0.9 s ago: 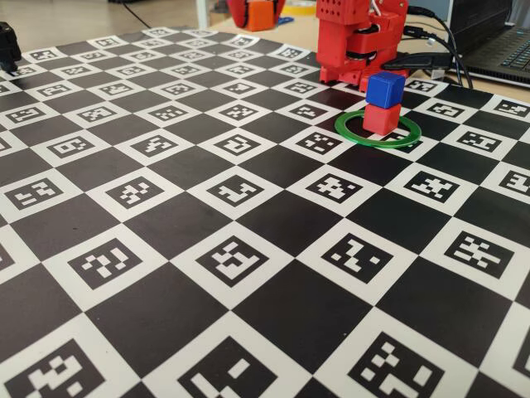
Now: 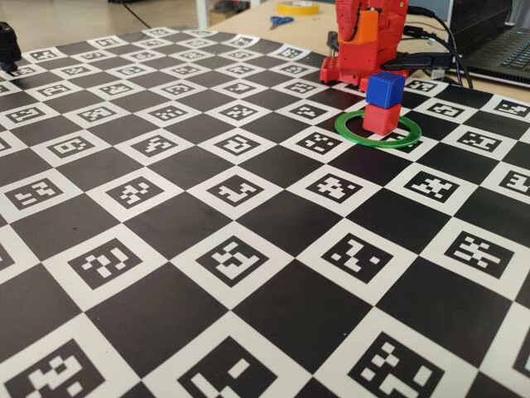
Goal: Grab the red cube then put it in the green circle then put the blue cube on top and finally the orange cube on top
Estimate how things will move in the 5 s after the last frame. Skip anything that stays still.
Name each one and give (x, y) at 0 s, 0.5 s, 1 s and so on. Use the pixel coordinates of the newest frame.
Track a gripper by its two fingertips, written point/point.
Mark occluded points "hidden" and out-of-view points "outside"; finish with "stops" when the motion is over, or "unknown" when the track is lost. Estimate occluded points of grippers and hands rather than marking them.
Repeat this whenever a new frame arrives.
orange cube: (361, 27) (383, 30) (393, 38) (393, 46) (391, 52) (390, 57) stops
red robot gripper: (347, 40)/(370, 36) (373, 45)/(391, 39) (383, 54)/(399, 47) (382, 61)/(400, 55) (381, 67)/(399, 61) (380, 72)/(398, 65) (379, 75)/(398, 68) (368, 73)/(400, 68) (361, 69)/(399, 67) outside outside

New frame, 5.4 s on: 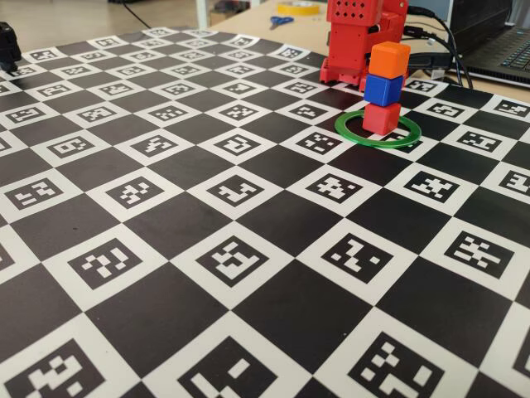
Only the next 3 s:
red robot gripper: outside outside outside (270, 55)/(265, 57) (272, 84)/(267, 85) (292, 99)/(287, 99) (290, 98)/(284, 99)

